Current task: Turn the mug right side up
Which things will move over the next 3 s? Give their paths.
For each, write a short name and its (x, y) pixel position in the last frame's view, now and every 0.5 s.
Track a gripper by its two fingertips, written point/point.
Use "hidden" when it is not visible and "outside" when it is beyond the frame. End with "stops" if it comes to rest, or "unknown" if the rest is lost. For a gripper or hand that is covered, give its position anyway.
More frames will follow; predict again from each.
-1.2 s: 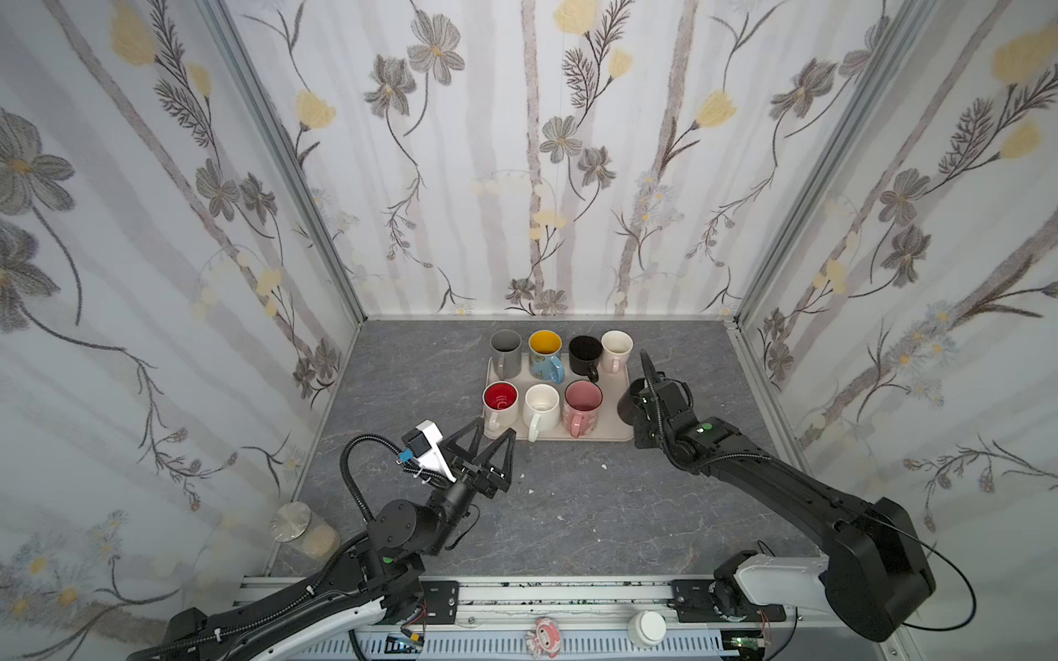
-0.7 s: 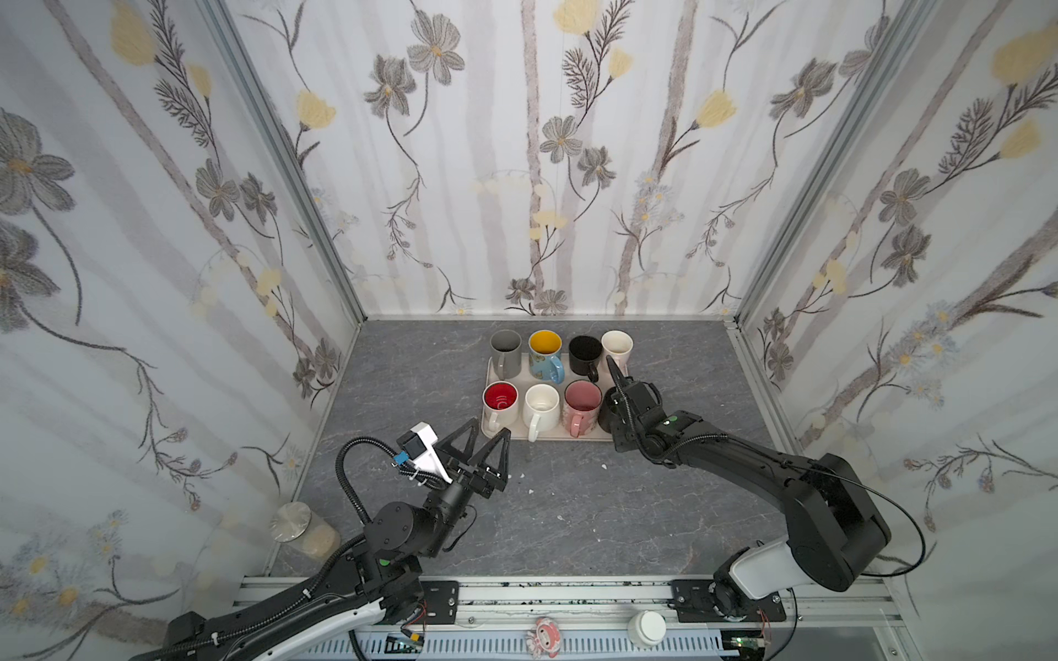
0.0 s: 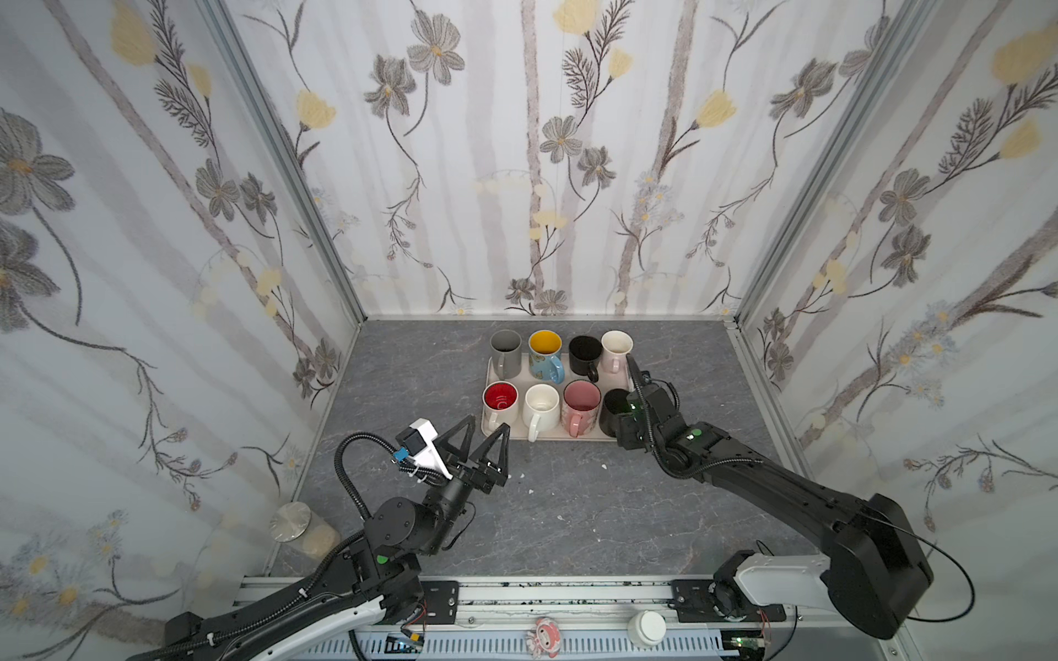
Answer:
left gripper: (471, 416)/(506, 425) (456, 393)/(480, 380) (385, 397)/(436, 383) (386, 410)/(437, 395) stops
right gripper: (623, 416)/(636, 402) (641, 412)/(676, 401) (658, 402)/(701, 398) (664, 403)/(712, 402) (681, 406)/(729, 408) (691, 405)/(740, 407) (689, 398)/(742, 402)

